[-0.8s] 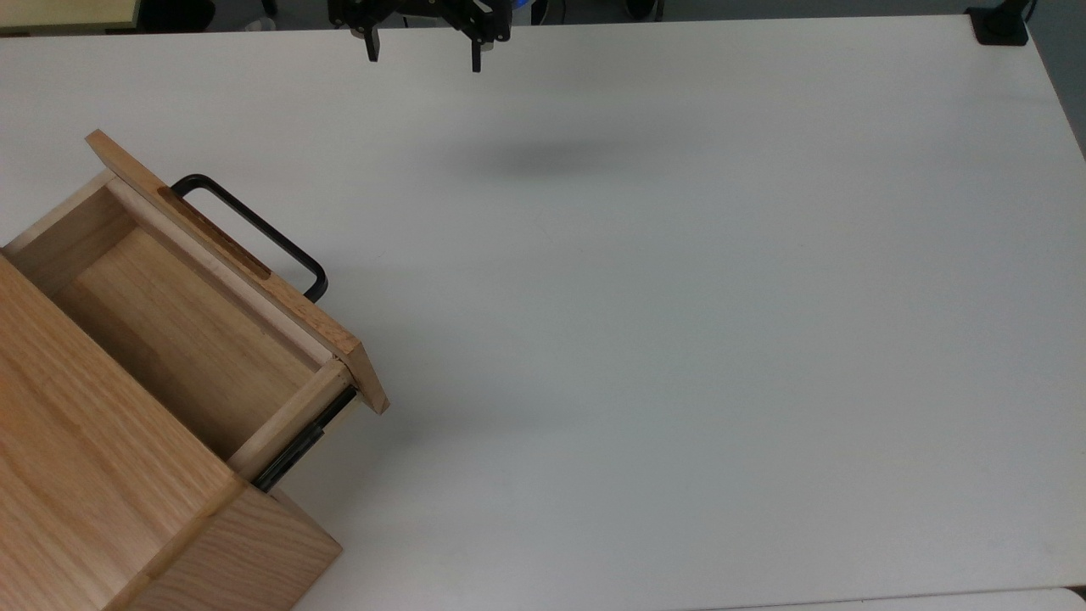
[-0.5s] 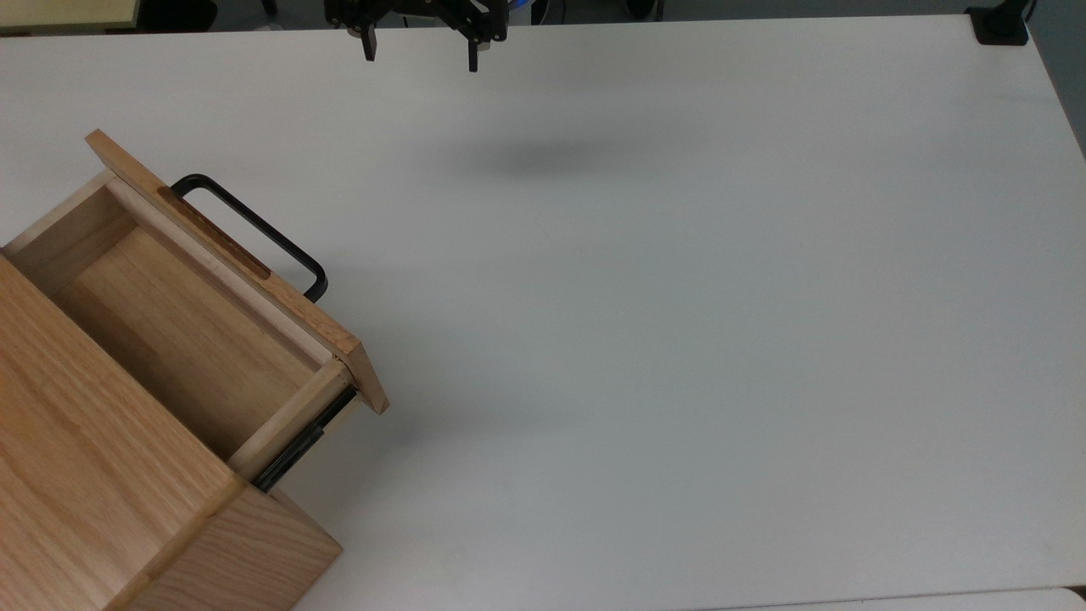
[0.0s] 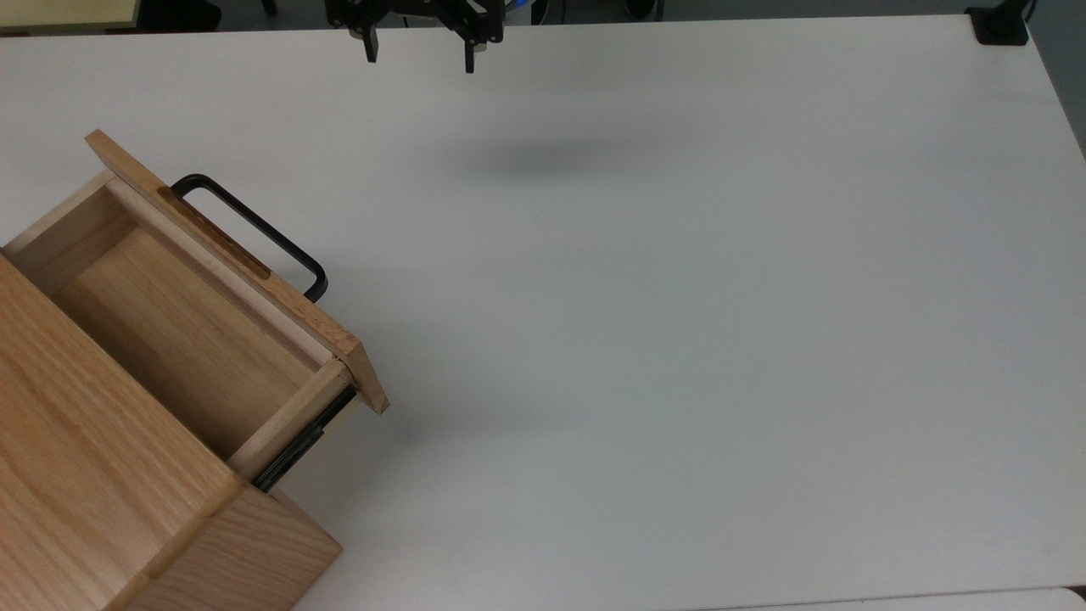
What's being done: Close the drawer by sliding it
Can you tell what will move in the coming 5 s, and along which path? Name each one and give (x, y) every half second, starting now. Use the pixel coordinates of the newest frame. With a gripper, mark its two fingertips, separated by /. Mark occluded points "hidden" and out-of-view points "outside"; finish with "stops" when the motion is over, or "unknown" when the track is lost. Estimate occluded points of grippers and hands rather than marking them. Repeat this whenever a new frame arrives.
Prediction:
wooden drawer with black handle: (192, 319) (192, 319) (192, 319) (192, 319) (182, 328) (126, 376) (87, 412) stops
gripper: (379, 56)/(468, 65) (419, 76)/(435, 78) (422, 155)/(422, 155) (371, 233)/(372, 233) (303, 269)/(304, 269) (205, 316)/(205, 316) (157, 353)/(157, 353) (194, 358)/(195, 358) (378, 225)/(378, 225) (415, 108)/(415, 108) (429, 94)/(451, 96)

